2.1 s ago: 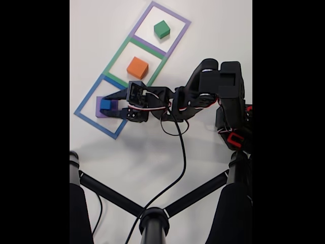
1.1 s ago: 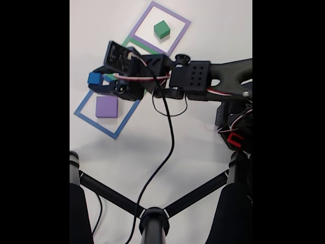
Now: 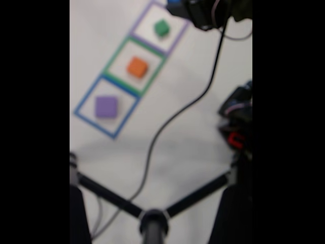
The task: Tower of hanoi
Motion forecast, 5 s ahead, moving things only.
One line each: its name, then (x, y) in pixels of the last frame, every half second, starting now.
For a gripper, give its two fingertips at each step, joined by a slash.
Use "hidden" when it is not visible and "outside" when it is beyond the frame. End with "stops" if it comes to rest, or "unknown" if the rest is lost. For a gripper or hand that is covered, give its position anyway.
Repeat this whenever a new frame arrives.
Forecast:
small blue cube: (175, 1) (183, 5) (176, 9) (170, 14) (167, 20) (164, 21) stops
black robot gripper: (167, 7)/(179, 0) (176, 10)/(187, 0) (168, 12)/(180, 4) (162, 15)/(173, 9) (159, 21)/(171, 14) (157, 22)/(168, 16) (156, 23)/(167, 17) (153, 21)/(166, 13) (150, 19)/(166, 9) (160, 30)/(173, 14) (175, 51)/(186, 36)

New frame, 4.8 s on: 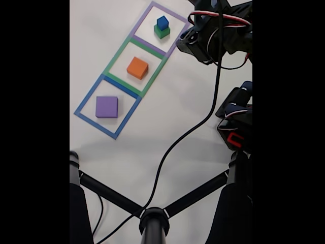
black robot gripper: (177, 43)/(187, 28) (173, 62)/(184, 47) (140, 79)/(158, 47) (130, 85)/(147, 49) (129, 89)/(145, 54) (128, 90)/(144, 56) (128, 91)/(143, 58) (127, 87)/(142, 59) (129, 80)/(142, 60) (130, 75)/(142, 59) (130, 72)/(142, 54)

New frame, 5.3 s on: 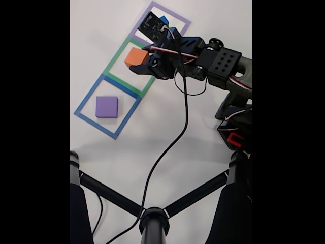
orange cube: (137, 59) (152, 74) (158, 87) (129, 93) (110, 95) (107, 99) (105, 102) (105, 104) stops
black robot gripper: (129, 68)/(142, 49) (146, 85)/(155, 61) (153, 101)/(159, 72) (125, 104)/(131, 81) (106, 106)/(111, 85) (103, 109)/(108, 88) (101, 112)/(105, 92) (100, 116)/(104, 93) (100, 120)/(104, 94) (101, 114)/(106, 86) (130, 79)/(135, 60)

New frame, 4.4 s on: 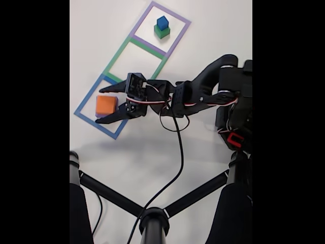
black robot gripper: (95, 121)/(100, 91) (124, 86)/(129, 66) (157, 48)/(164, 36) (197, 11)/(210, 1) (190, 19)/(210, 6) (167, 32)/(189, 19) (161, 29)/(183, 17) (154, 26)/(174, 15) (151, 26)/(169, 15) (152, 24)/(167, 16) (157, 21)/(167, 15)

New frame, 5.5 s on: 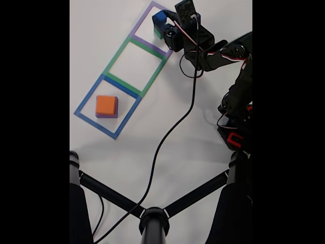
small blue cube: (161, 18) (164, 13) (160, 28) (156, 42) (152, 55) (145, 56) (139, 57) (137, 60) (136, 64) stops
black robot gripper: (153, 17)/(164, 11) (155, 14)/(168, 5) (152, 30)/(163, 20) (148, 46)/(158, 34) (144, 60)/(153, 46) (138, 60)/(147, 48) (132, 60)/(140, 50) (130, 63)/(138, 53) (129, 67)/(137, 56) (124, 73)/(136, 56) (127, 58)/(138, 44)

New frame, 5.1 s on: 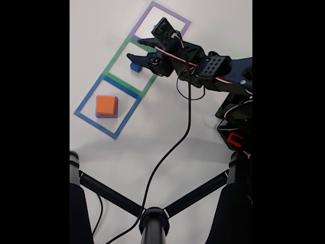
green cube: (162, 29) (162, 29) (162, 29) (162, 29) (162, 29) (162, 29) (163, 29) (163, 29) (164, 28) (171, 28) (177, 28)
black robot gripper: (127, 55)/(138, 41) (171, 37)/(179, 25) (191, 20)/(203, 8) (176, 26)/(197, 12) (163, 39)/(187, 25) (156, 39)/(178, 25) (155, 37)/(175, 24) (155, 34)/(172, 24) (156, 32)/(169, 24) (163, 33)/(177, 23) (169, 34)/(185, 21)

